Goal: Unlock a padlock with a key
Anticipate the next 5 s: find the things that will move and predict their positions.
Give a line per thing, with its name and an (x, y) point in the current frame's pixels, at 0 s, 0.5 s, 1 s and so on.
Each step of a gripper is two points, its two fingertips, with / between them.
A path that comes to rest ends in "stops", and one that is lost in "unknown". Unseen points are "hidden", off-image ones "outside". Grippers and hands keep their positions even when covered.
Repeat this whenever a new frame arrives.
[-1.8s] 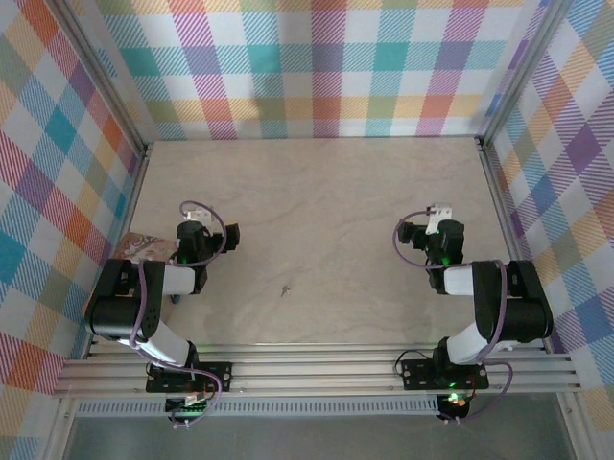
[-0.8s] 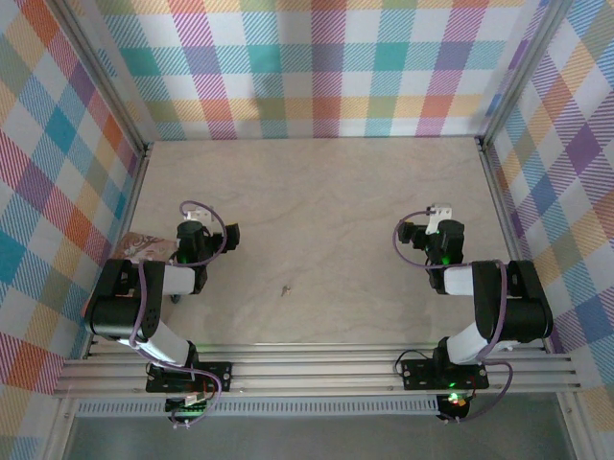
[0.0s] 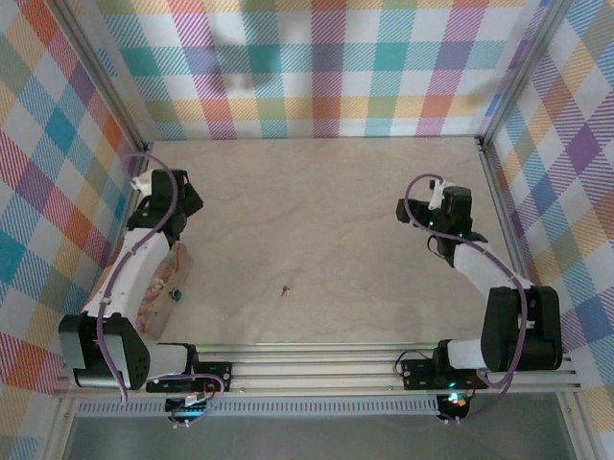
pink illustrated tin box: (137, 286) (137, 286) (147, 274) (170, 254) (196, 235) (196, 226) (207, 217) (258, 217) (310, 217) (310, 217) (316, 215)
small blue padlock: (175, 296) (175, 296) (179, 280) hidden hidden hidden (238, 214) (285, 227) (332, 241) stops
robot's left gripper: (151, 213)/(184, 196) (119, 304)/(142, 272) (142, 293)/(165, 266) (191, 245)/(220, 229) (189, 206)/(218, 189) (152, 225)/(178, 203) (175, 192)/(199, 172) (283, 173)/(308, 165) (255, 165)/(282, 153) (254, 241)/(275, 224) (285, 240)/(301, 226)
robot's right gripper: (406, 202)/(436, 206) (361, 190)/(389, 190) (344, 195)/(371, 195) (350, 213)/(377, 217) (348, 208)/(374, 213) (323, 212)/(345, 216) (337, 226)/(362, 230) (350, 231)/(376, 235) (355, 200)/(381, 206) (346, 189)/(369, 194) (349, 201)/(364, 205)

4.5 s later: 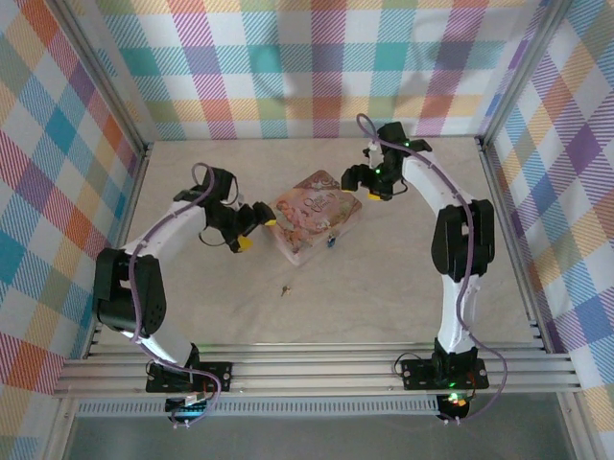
pink illustrated tin box: (310, 217) (316, 215) (323, 210) (330, 206) (338, 201) stops
small blue padlock: (332, 241) (332, 241) (332, 236) (331, 232) stops
robot's left gripper: (253, 240)/(274, 223) (284, 240)/(301, 226) (299, 204)/(315, 193) (299, 193)/(324, 180) (267, 193)/(299, 190) (267, 255)/(285, 254) (276, 286)/(292, 288) (283, 288)/(289, 288) (294, 271)/(294, 271) (301, 219)/(302, 219) (307, 209)/(307, 209)
robot's right gripper: (346, 189)/(369, 194) (349, 200)/(363, 204) (364, 209)/(381, 214) (359, 201)/(383, 208) (358, 211)/(383, 219) (332, 242)/(355, 247) (333, 255)/(356, 260) (341, 254)/(363, 259) (354, 250)/(370, 257) (331, 231)/(337, 234) (314, 209)/(319, 213)

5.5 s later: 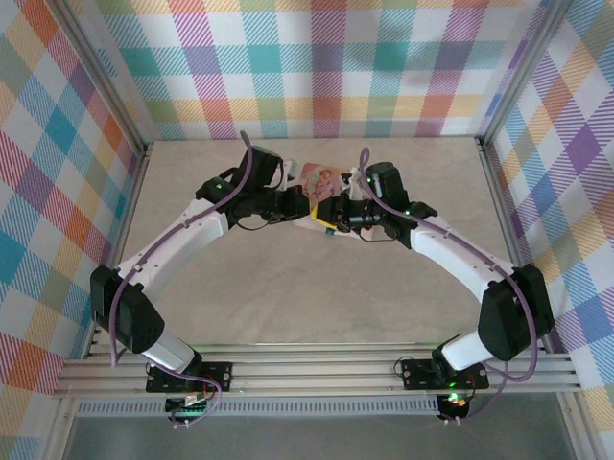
small metal keys on a ring: hidden (305, 211) (312, 225) (316, 228) (315, 233) (317, 231) (317, 215) (316, 200) (320, 198) (322, 195) (320, 188)
robot's left gripper: (308, 209)/(308, 209) (299, 208)/(308, 206) (285, 202)/(294, 204) (310, 216)/(315, 223) (314, 222)/(316, 226) (318, 228)/(318, 228) (305, 213)/(305, 213) (315, 202)/(315, 202) (318, 199)/(318, 199) (320, 197)/(320, 197) (317, 194)/(320, 197)
robot's right gripper: (313, 212)/(318, 215) (312, 211)/(313, 211) (320, 220)/(321, 219) (323, 230)/(323, 229) (324, 231)/(324, 231) (324, 232)/(324, 231) (330, 196)/(338, 197) (322, 188)/(332, 197) (318, 184)/(327, 194) (316, 188)/(321, 194) (316, 185)/(316, 186)

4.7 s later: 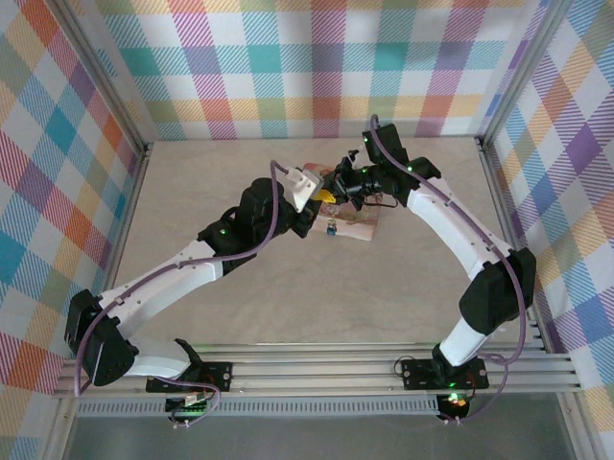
small metal keys on a ring: (322, 195) (319, 184) (320, 176) (322, 169) (323, 163) (324, 165) (329, 169) (328, 171) (300, 216) (280, 246) (271, 255)
robot's left gripper: (319, 196)/(320, 196) (313, 195)/(321, 202) (302, 181)/(312, 186) (311, 166)/(315, 165) (314, 162)/(316, 161) (326, 162)/(327, 162) (328, 165)/(328, 165) (326, 171)/(326, 171) (298, 213)/(298, 213) (277, 245)/(277, 245) (267, 254)/(267, 254)
robot's right gripper: (317, 189)/(318, 190) (318, 176)/(319, 177) (326, 160)/(327, 159) (323, 145)/(323, 144) (322, 140)/(322, 140) (321, 142)/(321, 142) (320, 141)/(326, 140) (333, 138)/(339, 142) (322, 204)/(337, 208) (327, 225)/(343, 228) (325, 225)/(342, 227)

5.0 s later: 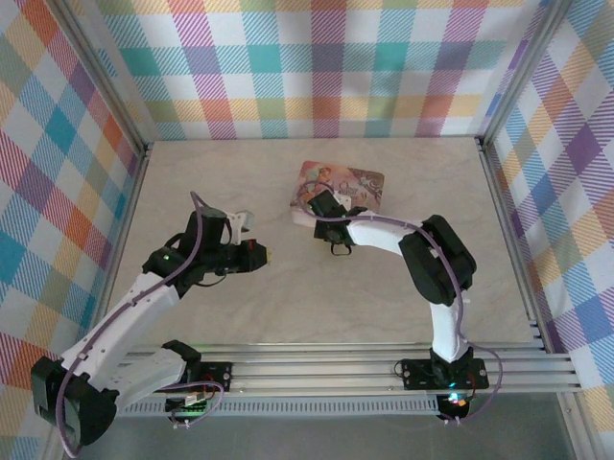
pink illustrated tin box: (337, 198) (333, 190) (333, 190) (333, 190) (333, 190) (334, 187) (332, 182) (331, 178) (331, 177) (332, 179) (349, 195)
small blue padlock: hidden hidden hidden hidden hidden hidden hidden (318, 200) (318, 200) (319, 201) (335, 220)
small metal keys on a ring: (271, 255) (264, 262) (262, 263) (265, 261) (269, 259) (265, 263) (262, 266) (260, 269) (271, 236) (282, 220) (285, 220)
robot's left gripper: (267, 254)/(267, 254) (260, 261)/(260, 261) (255, 259)/(255, 259) (263, 257)/(263, 257) (265, 257)/(265, 257) (260, 260)/(260, 260) (257, 266)/(257, 266) (255, 266)/(255, 266) (266, 245)/(267, 245) (279, 220)/(279, 219) (282, 219)/(282, 219)
robot's right gripper: (325, 225)/(342, 228) (320, 221)/(325, 221) (320, 225)/(320, 225) (320, 224)/(333, 224) (318, 216)/(334, 218) (318, 211)/(333, 213) (320, 205)/(328, 205) (335, 214)/(335, 214) (343, 179)/(364, 186) (338, 186)/(359, 189) (357, 212)/(378, 210)

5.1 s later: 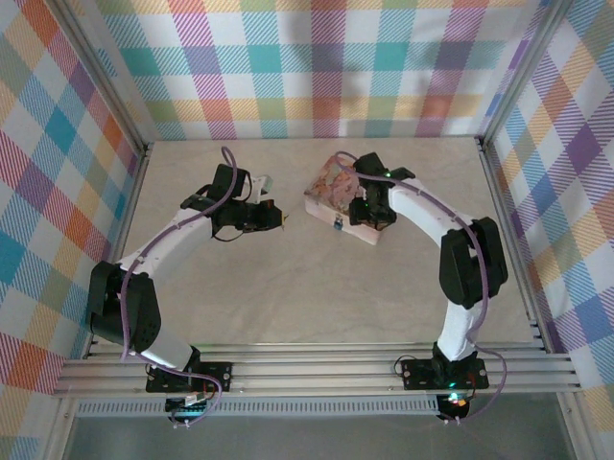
pink illustrated tin box: (352, 198) (363, 213) (364, 215) (353, 223) (353, 223) (353, 223) (353, 220) (352, 217) (352, 214) (351, 216) (349, 220)
small blue padlock: (338, 223) (346, 238) (348, 240) (351, 254) hidden hidden hidden hidden hidden hidden hidden
small metal keys on a ring: (285, 220) (283, 223) (279, 233) (283, 241) (282, 253) (285, 260) (285, 259) (286, 258) (280, 264) (277, 270) (282, 270)
robot's left gripper: (282, 219)/(282, 219) (280, 223)/(280, 223) (277, 232)/(277, 232) (281, 239)/(281, 239) (280, 251)/(280, 251) (283, 261)/(283, 261) (288, 255)/(288, 255) (284, 257)/(284, 257) (278, 263)/(278, 263) (271, 271)/(271, 271) (284, 271)/(284, 271)
robot's right gripper: (362, 218)/(383, 216) (353, 209)/(375, 205) (313, 213)/(330, 210) (308, 229)/(327, 228) (344, 257)/(362, 262) (350, 253)/(370, 257) (345, 248)/(361, 250) (345, 243)/(358, 245) (346, 243)/(356, 244) (348, 243)/(354, 244) (340, 253)/(346, 253)

